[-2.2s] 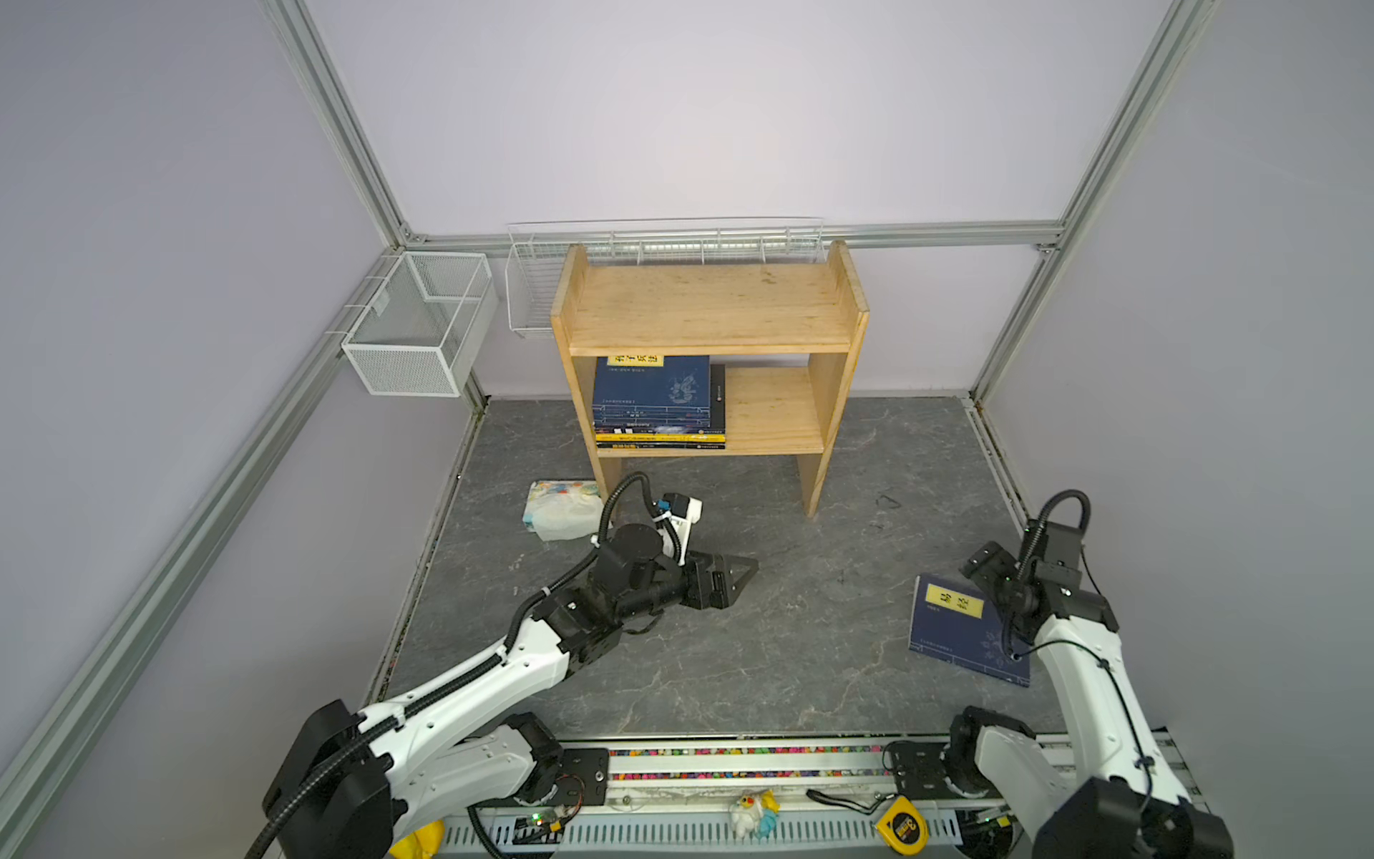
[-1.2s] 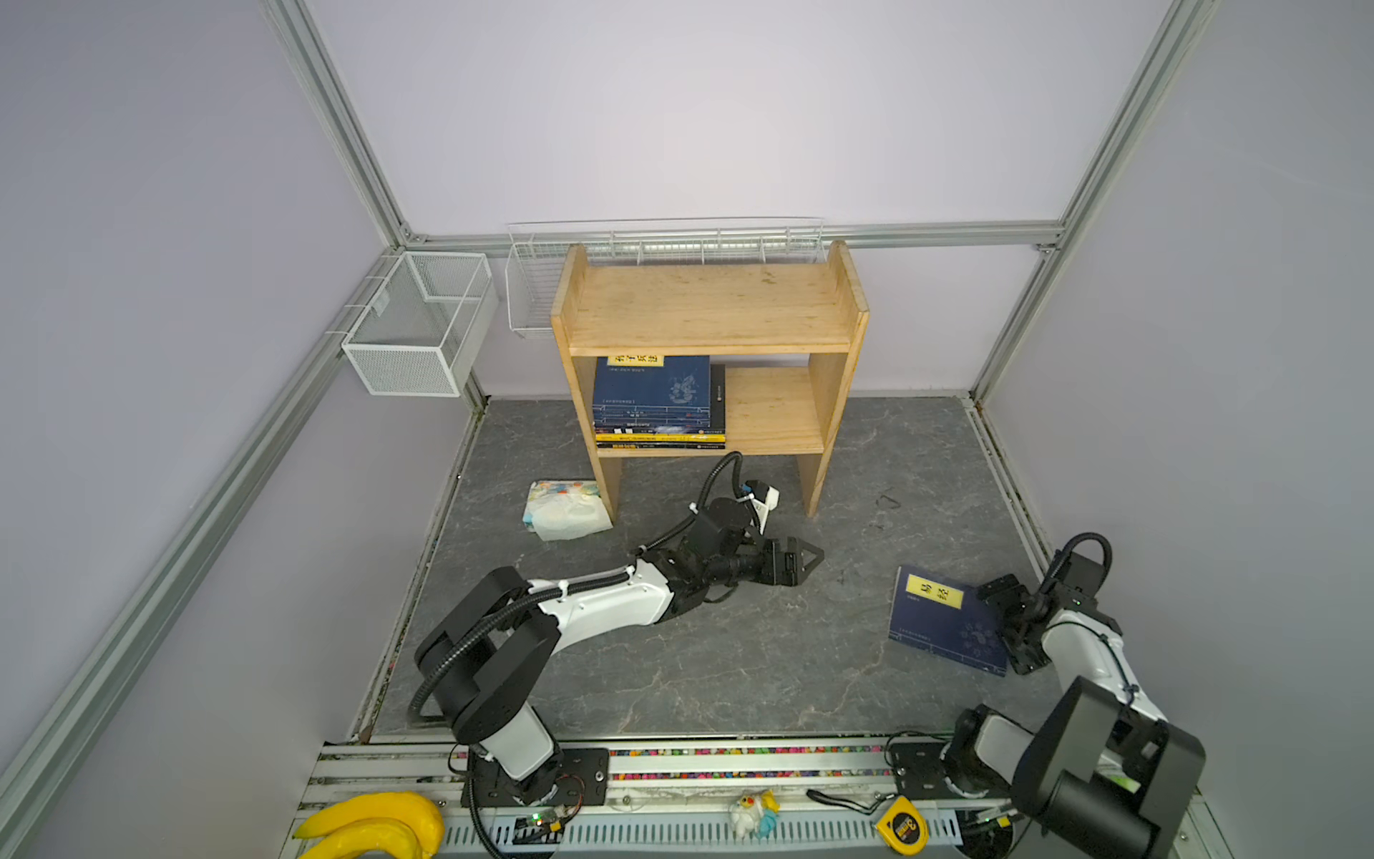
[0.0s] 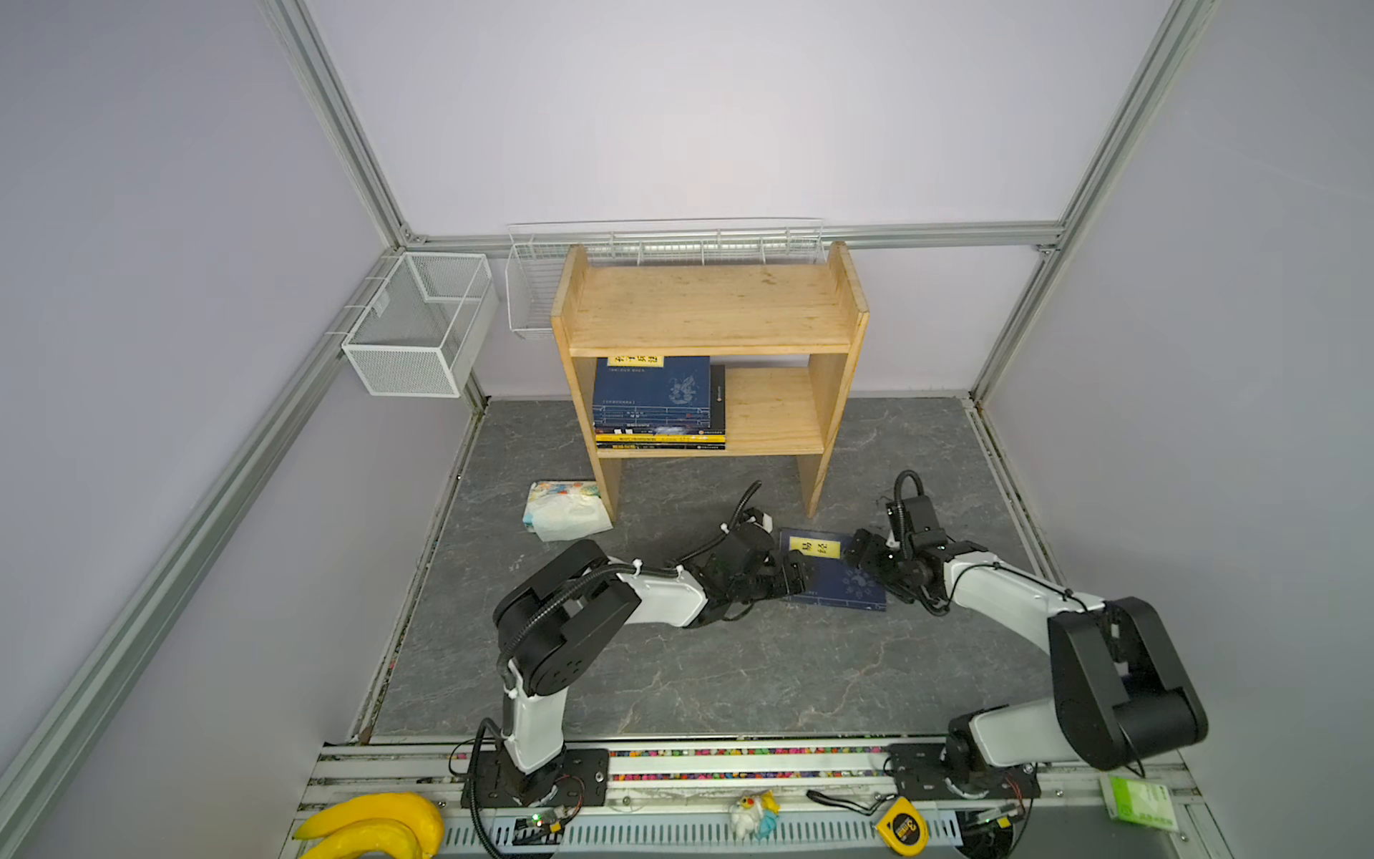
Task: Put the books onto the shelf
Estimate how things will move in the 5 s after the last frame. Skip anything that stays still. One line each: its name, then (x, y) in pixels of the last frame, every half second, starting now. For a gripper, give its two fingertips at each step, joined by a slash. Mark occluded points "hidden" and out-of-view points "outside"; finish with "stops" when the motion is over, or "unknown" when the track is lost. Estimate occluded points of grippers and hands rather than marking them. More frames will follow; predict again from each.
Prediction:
dark blue book with yellow label: (833, 569) (803, 556) (794, 550) (796, 550) (787, 551) (760, 508) (715, 414) (723, 414) (730, 412) (736, 431) (733, 460)
left gripper: (803, 560)/(805, 586) (775, 567)/(777, 586) (769, 560)/(771, 582) (760, 559)/(764, 578) (745, 558)/(745, 574) (710, 521)/(708, 534) (655, 442)/(650, 453) (667, 442)/(663, 453) (672, 438)/(668, 449) (684, 450)/(680, 465) (677, 499)/(675, 511)
right gripper: (852, 543)/(852, 565) (822, 533)/(820, 554) (816, 528)/(811, 552) (816, 528)/(810, 552) (822, 499)/(827, 522) (822, 473)/(833, 492) (814, 460)/(820, 470) (786, 453)/(791, 462) (771, 445)/(775, 453) (780, 458)/(782, 467) (770, 483)/(774, 493)

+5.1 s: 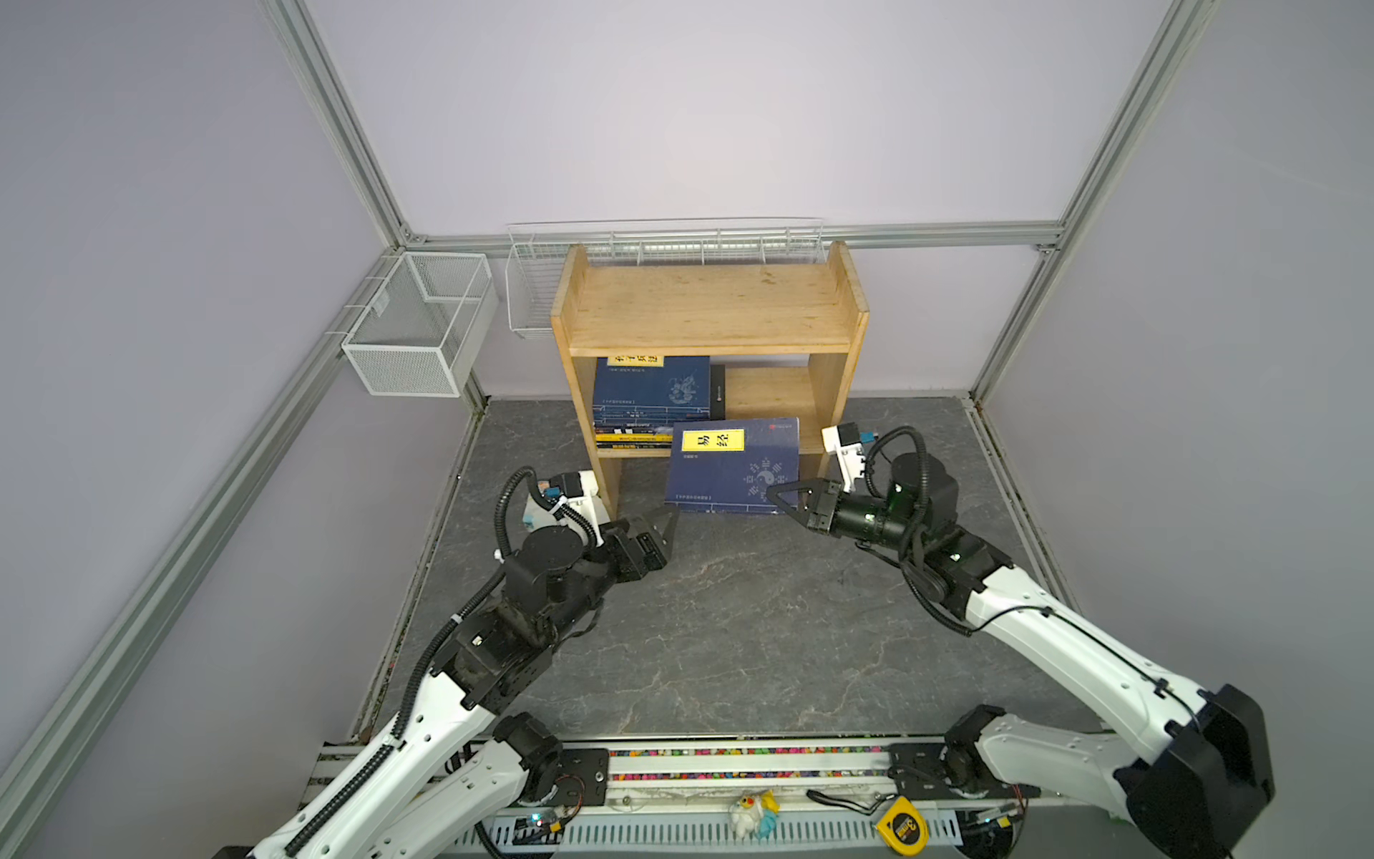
dark blue book with yellow label: (732, 466) (717, 449) (704, 438) (689, 406) (663, 389) stops
left gripper: (676, 509)/(674, 520) (689, 485)/(687, 496) (693, 464)/(691, 475) (678, 436)/(676, 447) (657, 399)/(657, 410) (666, 389)/(666, 399) (665, 388)/(665, 399) (664, 387)/(664, 398) (663, 387)/(663, 398) (661, 389)/(661, 399) (642, 384)/(652, 405)
right gripper: (769, 487)/(773, 498) (751, 472)/(756, 481) (741, 464)/(743, 475) (721, 434)/(724, 445) (726, 402)/(730, 412) (717, 404)/(721, 412) (715, 401)/(719, 409) (712, 398)/(717, 406) (711, 394)/(716, 404) (715, 391)/(724, 408) (718, 393)/(725, 412)

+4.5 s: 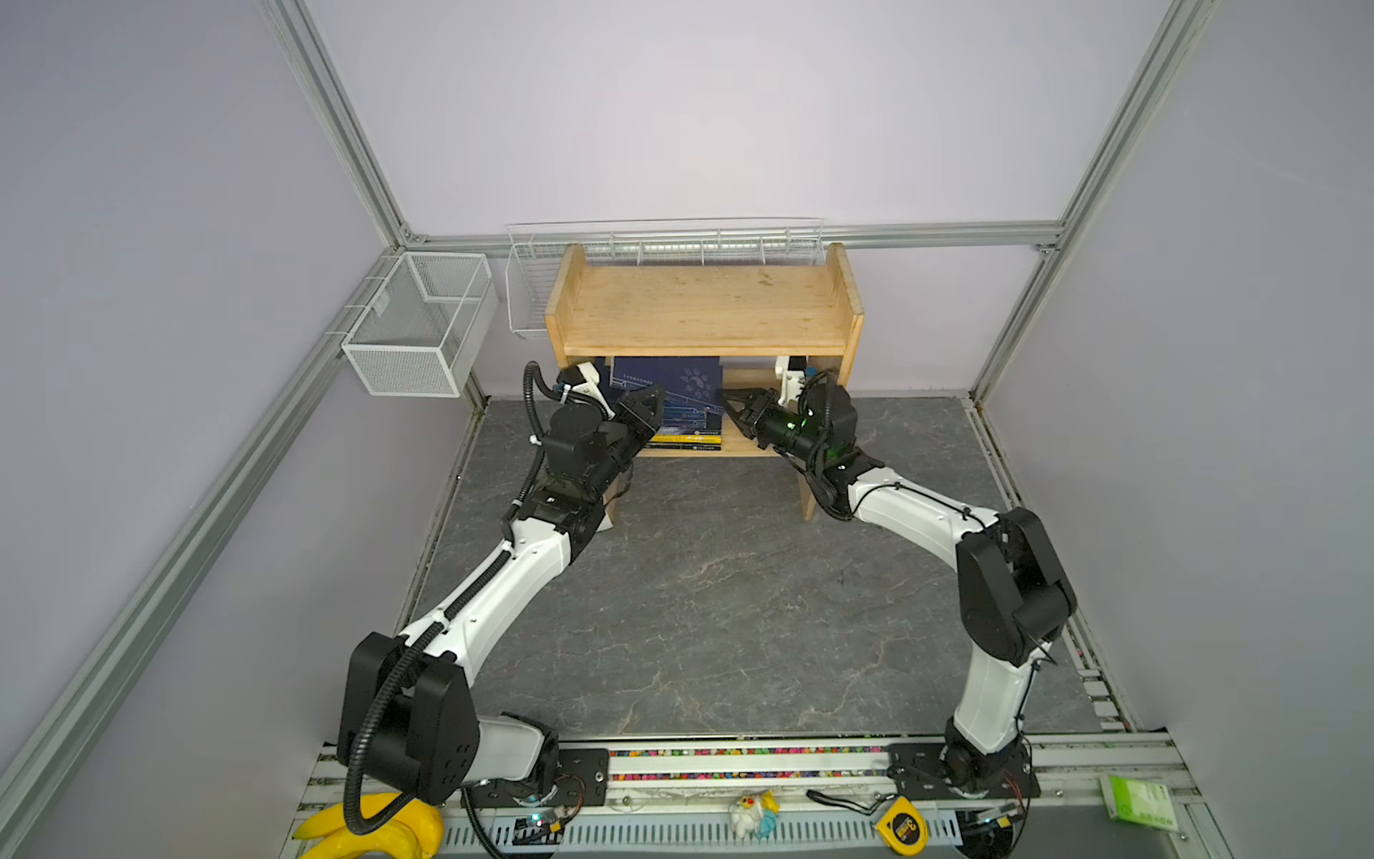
left gripper: (661, 389)/(661, 399) (642, 384)/(652, 405) (624, 383)/(641, 413) (609, 397)/(626, 427) (593, 412)/(611, 442) (593, 403)/(612, 436) (595, 392)/(615, 426) (595, 391)/(616, 423) (600, 392)/(620, 423) (615, 404)/(623, 433) (619, 448)/(615, 481)
right gripper: (715, 391)/(724, 408) (718, 393)/(725, 412) (721, 394)/(725, 414) (718, 391)/(721, 413) (715, 387)/(718, 413) (708, 385)/(711, 409) (703, 384)/(707, 408) (702, 382)/(706, 408) (707, 380)/(706, 411) (716, 388)/(713, 419) (722, 406)/(726, 436)

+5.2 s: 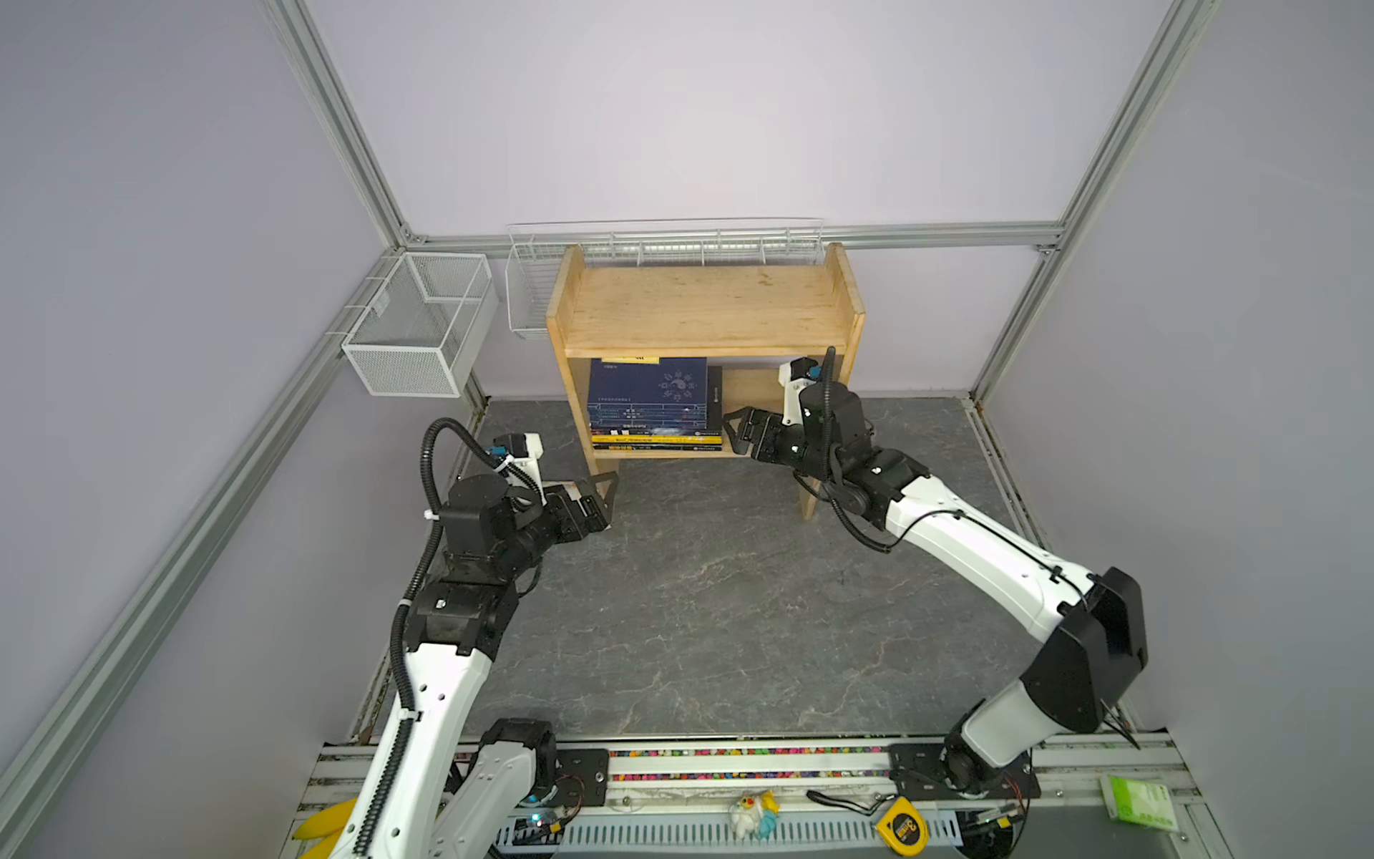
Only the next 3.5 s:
left gripper: (616, 472)/(610, 509) (569, 492)/(584, 528) (498, 498)/(544, 508) (510, 499)/(556, 509) (517, 488)/(565, 498) stops
right gripper: (724, 414)/(732, 445) (732, 466)/(756, 498) (872, 492)/(882, 535) (939, 511)/(931, 544) (924, 512)/(917, 542) (895, 515)/(891, 545) stops

